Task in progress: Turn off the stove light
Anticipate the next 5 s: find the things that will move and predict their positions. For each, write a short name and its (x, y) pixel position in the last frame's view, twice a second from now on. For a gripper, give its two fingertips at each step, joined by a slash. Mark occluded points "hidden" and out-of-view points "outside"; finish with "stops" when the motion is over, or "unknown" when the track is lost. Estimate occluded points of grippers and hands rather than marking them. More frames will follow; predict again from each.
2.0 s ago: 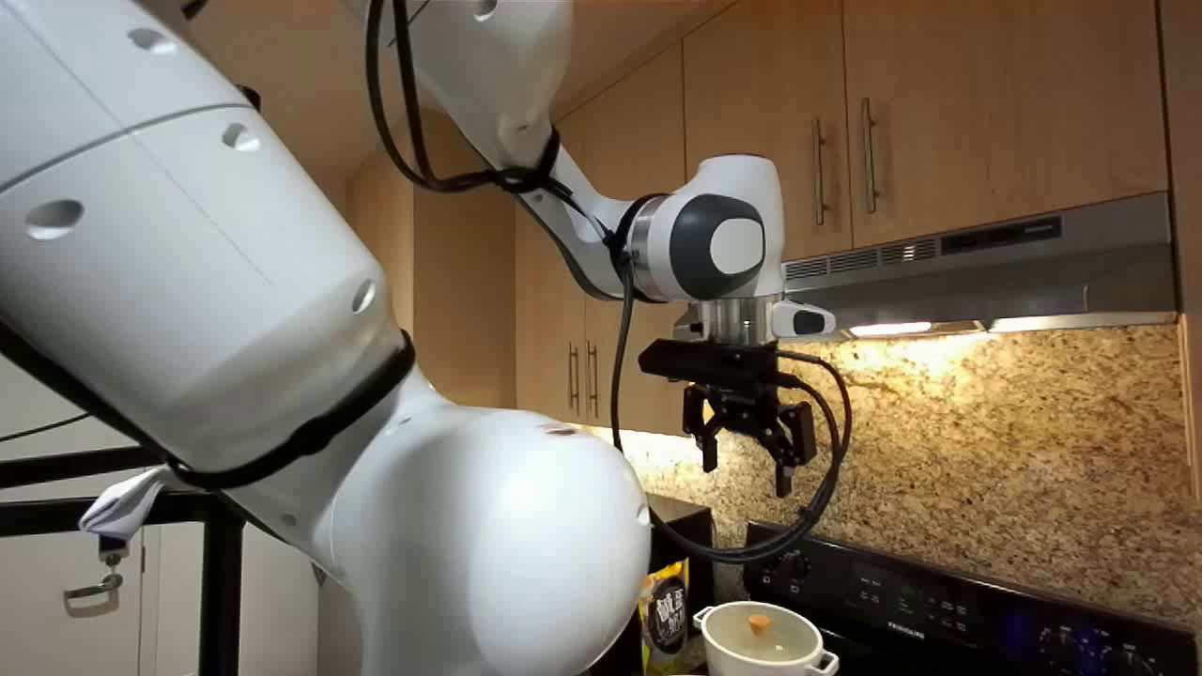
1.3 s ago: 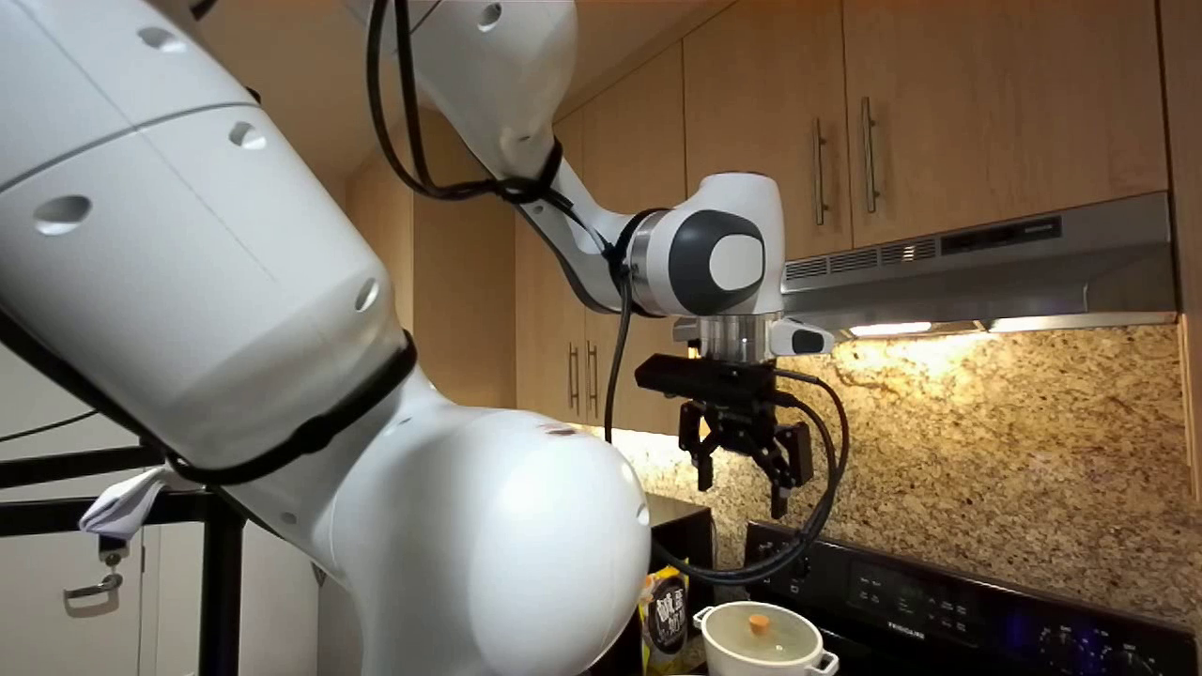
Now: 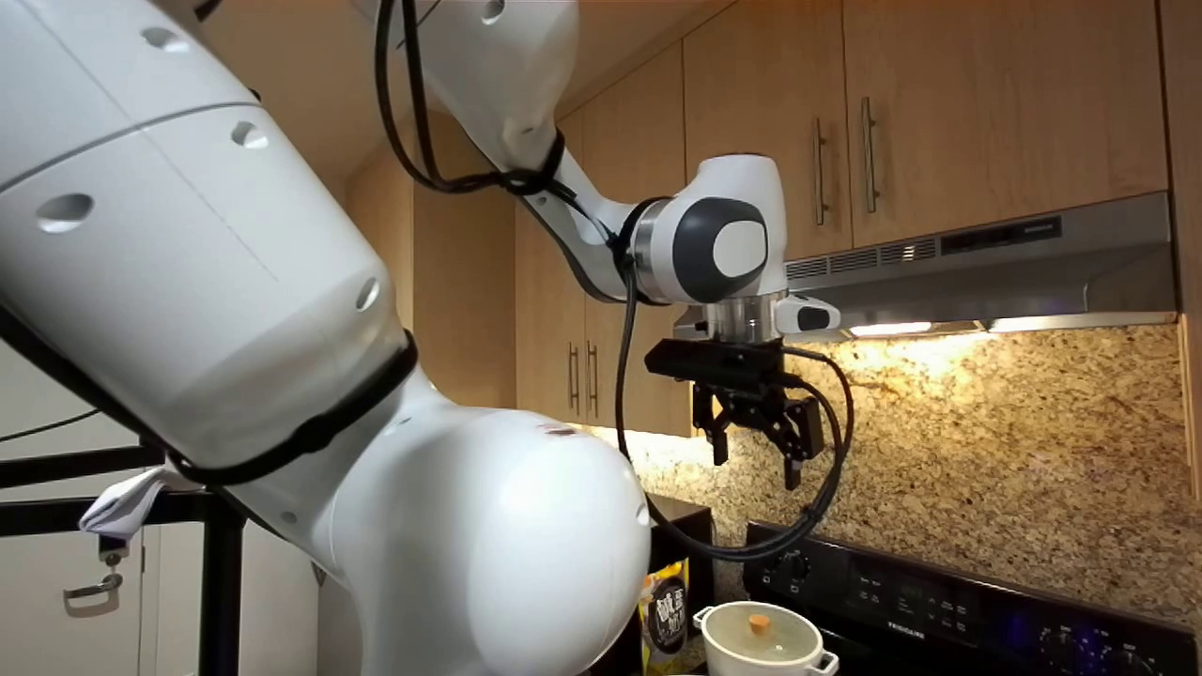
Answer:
gripper: (790, 487)/(724, 465) (722, 371)/(677, 365) (725, 300)/(692, 304) (735, 294)/(703, 299) (734, 295)/(701, 300) (756, 288)/(723, 292) (783, 285)/(746, 291) (828, 265)/(785, 270) (876, 241)/(825, 245) (891, 246)/(837, 253) (932, 247)/(875, 253)

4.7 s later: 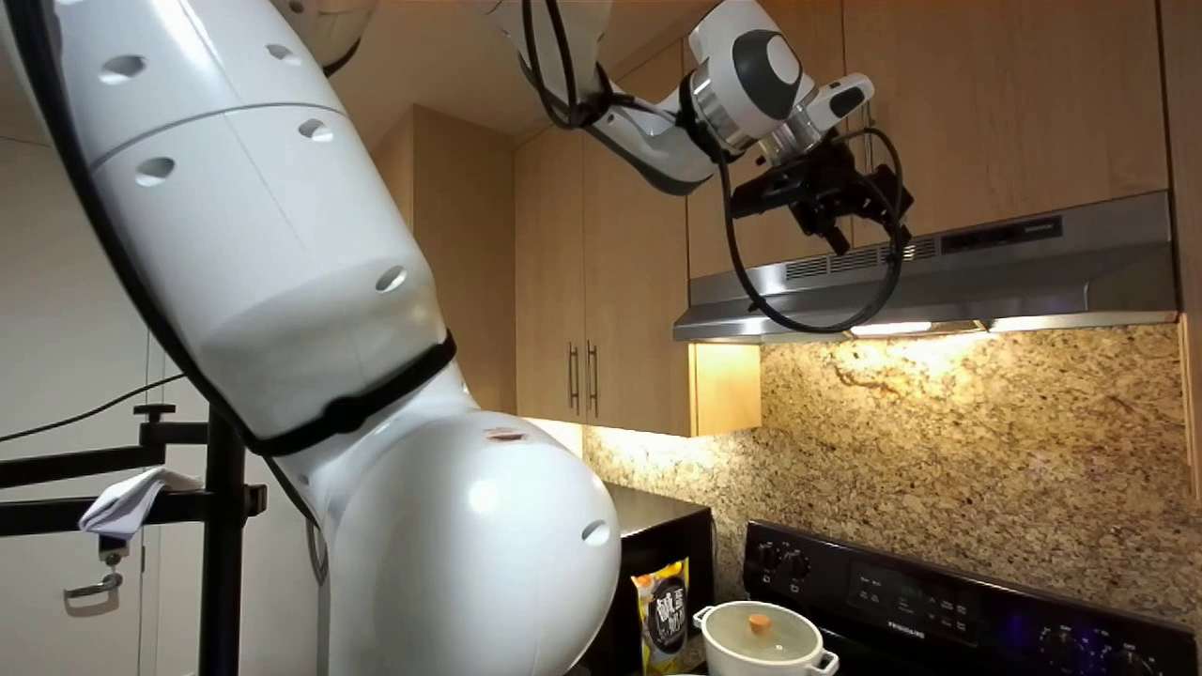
gripper: (902, 244)/(847, 252) (954, 254)/(896, 259) (971, 250)/(912, 255) (981, 238)/(920, 244) (991, 226)/(927, 235) (988, 227)/(925, 236) (986, 229)/(923, 237) (1002, 224)/(938, 232) (1026, 231)/(961, 237) (1039, 229)/(975, 233) (1040, 235)/(977, 239)

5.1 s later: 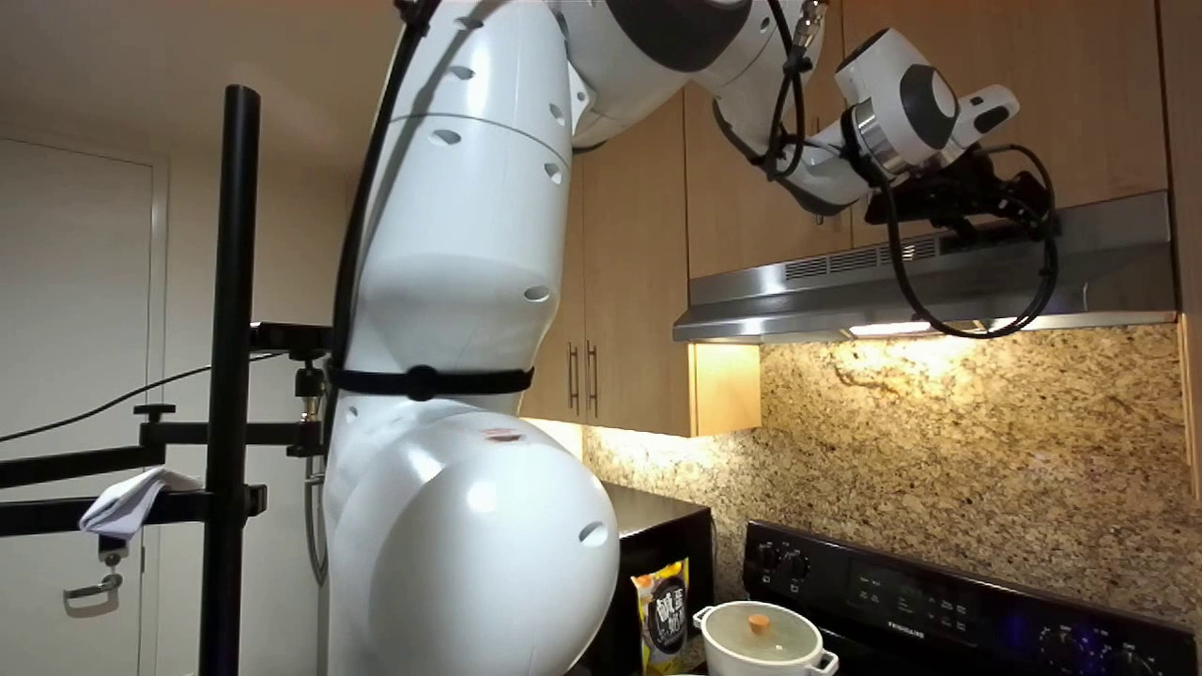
gripper: (1040, 237)/(978, 241) (1071, 232)/(1006, 237) (1057, 239)/(994, 243) (1053, 239)/(991, 243) (1053, 239)/(992, 244) (1064, 238)/(1003, 244) (1087, 232)/(1025, 239) (1081, 231)/(1020, 238) (1100, 245)/(1037, 244) (1123, 242)/(1056, 237) (1052, 238)/(992, 234)

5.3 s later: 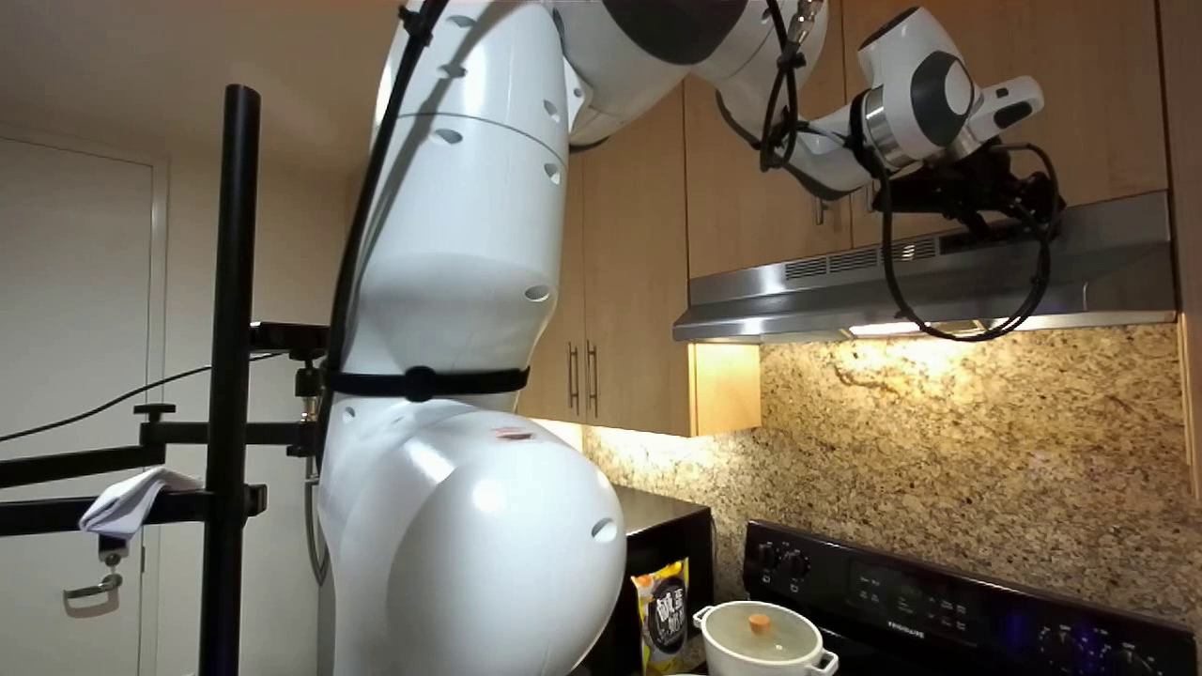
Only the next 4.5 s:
gripper: (1048, 241)/(987, 237) (1051, 241)/(990, 239) (1064, 236)/(1002, 236) (1069, 244)/(1007, 246) (1142, 232)/(1070, 237) (1138, 216)/(1067, 220) (1083, 223)/(1016, 223) (1016, 236)/(950, 242) (973, 277)/(909, 282) (973, 354)/(904, 349)

